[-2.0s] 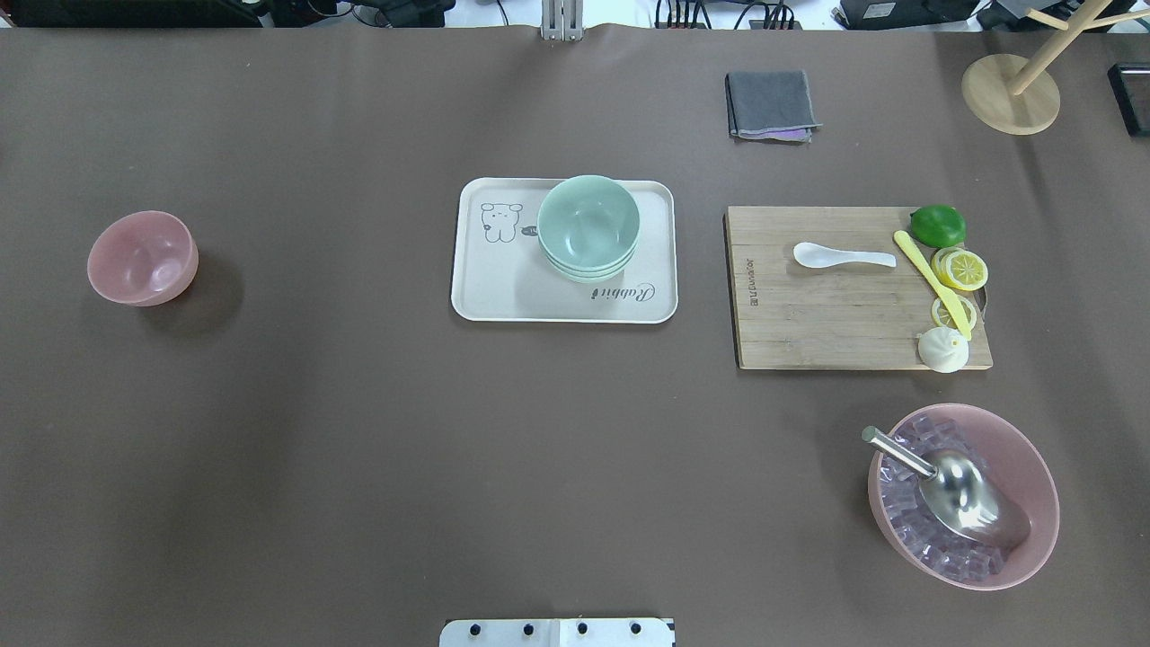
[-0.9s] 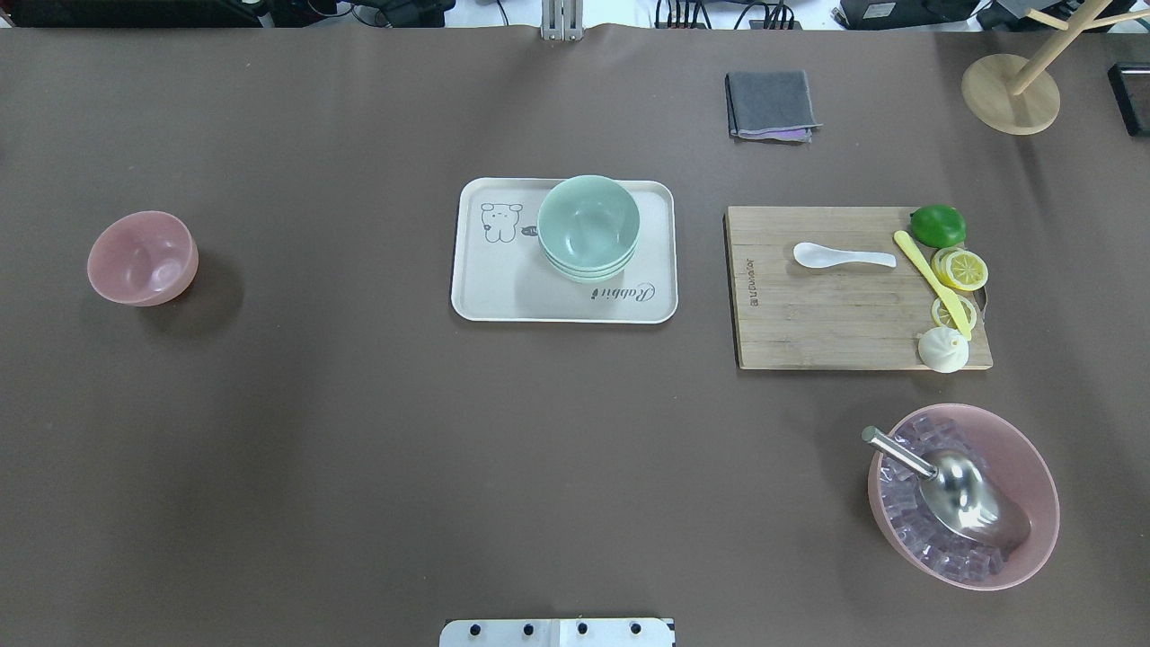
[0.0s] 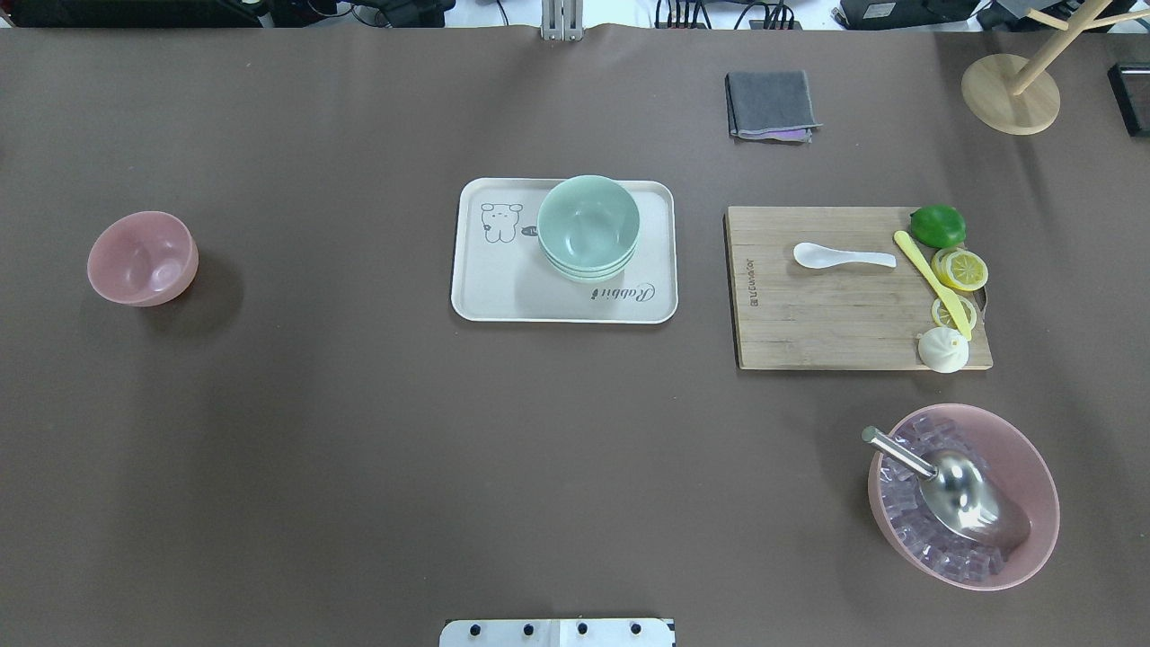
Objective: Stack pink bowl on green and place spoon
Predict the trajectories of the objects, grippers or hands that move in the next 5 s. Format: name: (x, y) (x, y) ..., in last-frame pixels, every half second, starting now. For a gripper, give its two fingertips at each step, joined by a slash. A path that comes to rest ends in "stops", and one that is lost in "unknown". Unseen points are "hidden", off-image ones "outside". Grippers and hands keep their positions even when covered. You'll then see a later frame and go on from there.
small pink bowl: (142, 259) (142, 259) (142, 259) (142, 259) (151, 249) (172, 237) (286, 196) (434, 202) (542, 213) (595, 210) (593, 208)
robot's left gripper: outside outside (36, 213)/(88, 226) (80, 227)/(123, 239) (108, 236)/(110, 236) (127, 225)/(129, 225) (236, 199)/(238, 199) (382, 208)/(385, 207) (501, 226)/(504, 225) (540, 220)/(543, 219) (540, 218)/(542, 217)
robot's right gripper: outside (1082, 230)/(1144, 211) (1047, 248)/(1110, 230) stops

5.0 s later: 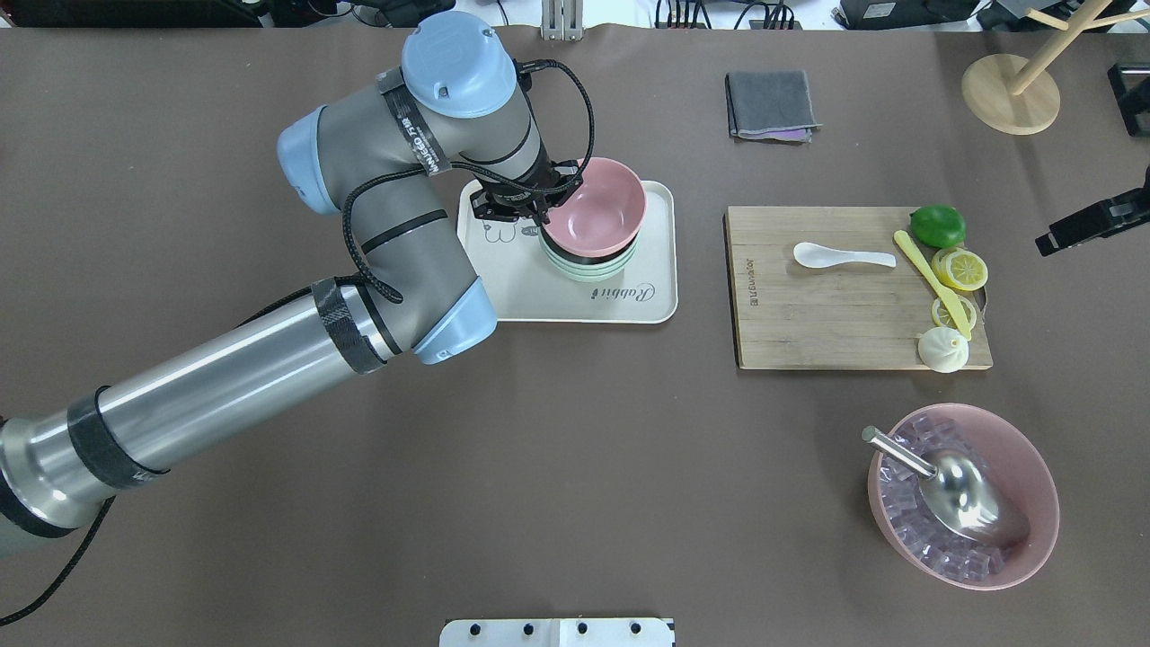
robot's left gripper: (540, 218)/(542, 217) (538, 223)/(540, 222) (538, 227)/(541, 226) (538, 227)/(541, 227) (540, 232)/(543, 231) (516, 221)/(552, 212) (378, 188)/(444, 177) (107, 158)/(164, 162) outside outside outside
robot's right gripper: (1039, 247)/(1103, 228) (1039, 246)/(1102, 227) (1039, 246)/(1102, 227) (1039, 246)/(1102, 227) (1039, 246)/(1102, 227) (1035, 242)/(1097, 223) (1014, 229)/(1076, 207) (946, 213)/(1004, 178) (886, 208)/(928, 162) (853, 235)/(878, 188) (856, 254)/(872, 208)

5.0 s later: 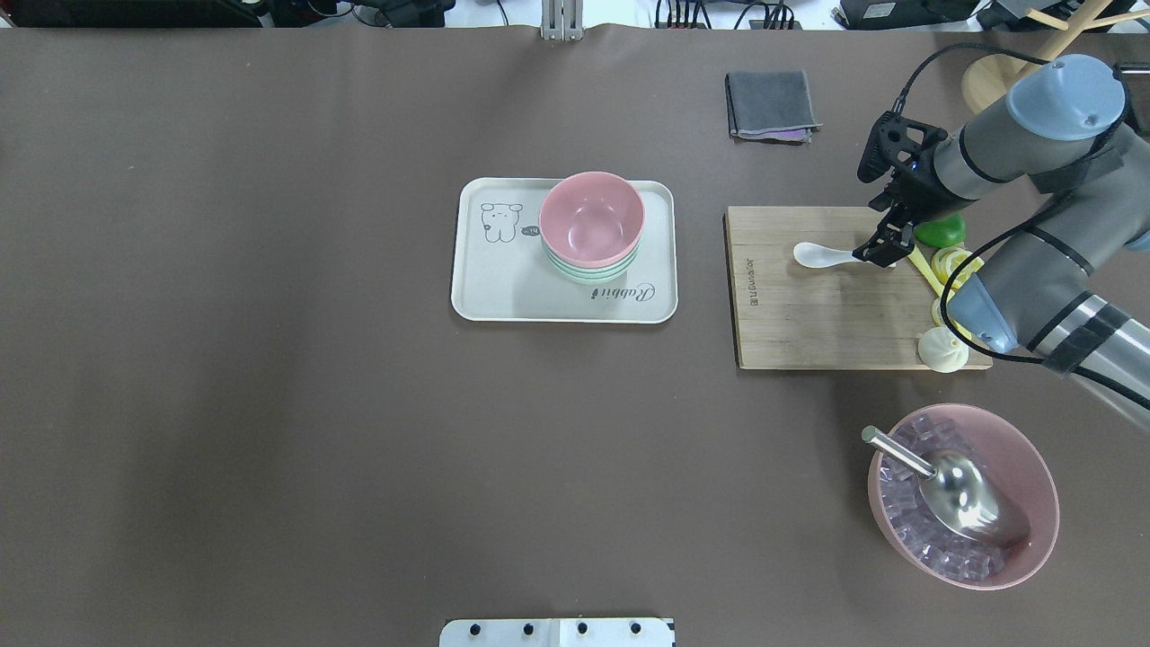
white spoon: (839, 257) (840, 246) (842, 235) (843, 225) (839, 230) (836, 235) (834, 230) (823, 206) (749, 199) (680, 218) (612, 241)
robot's right gripper: (856, 254)/(872, 208) (862, 259)/(874, 219) (865, 266)/(875, 229) (864, 267)/(875, 231) (862, 270)/(871, 239) (860, 269)/(866, 245) (863, 258)/(865, 252) (853, 238)/(855, 233) (759, 234)/(764, 232) (634, 254)/(641, 253) (596, 267)/(603, 266)

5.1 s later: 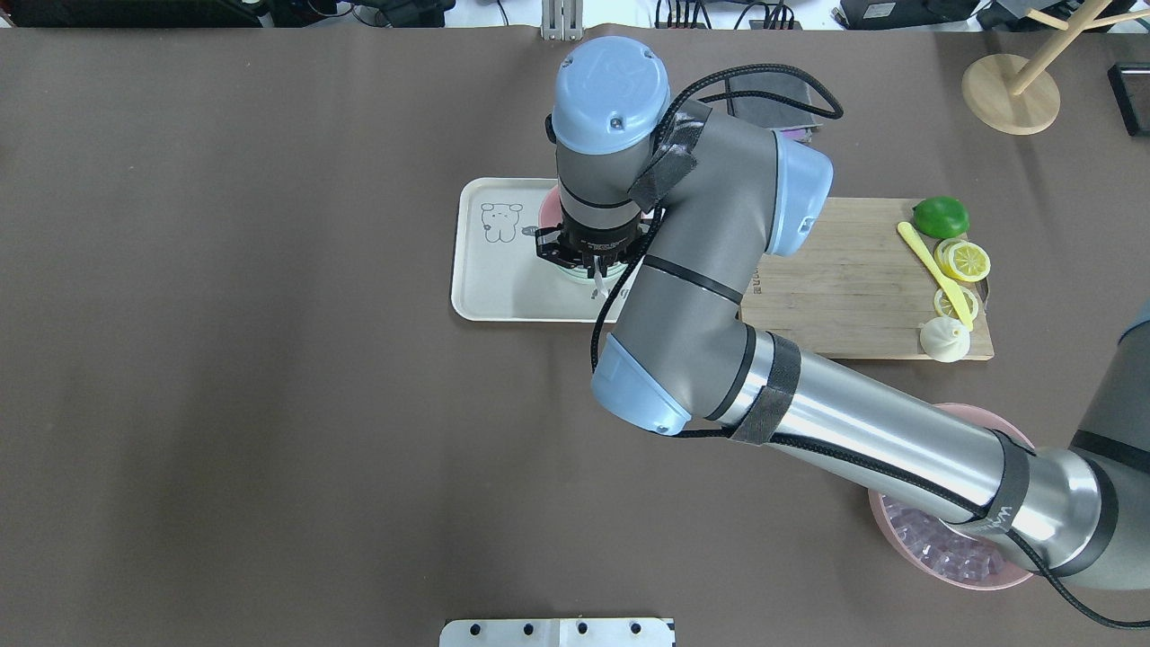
robot's right gripper: (594, 269)/(600, 268) (586, 268)/(615, 263) (585, 235)/(656, 226) (695, 152)/(769, 147) (888, 102)/(963, 95) (1139, 160)/outside outside outside stops

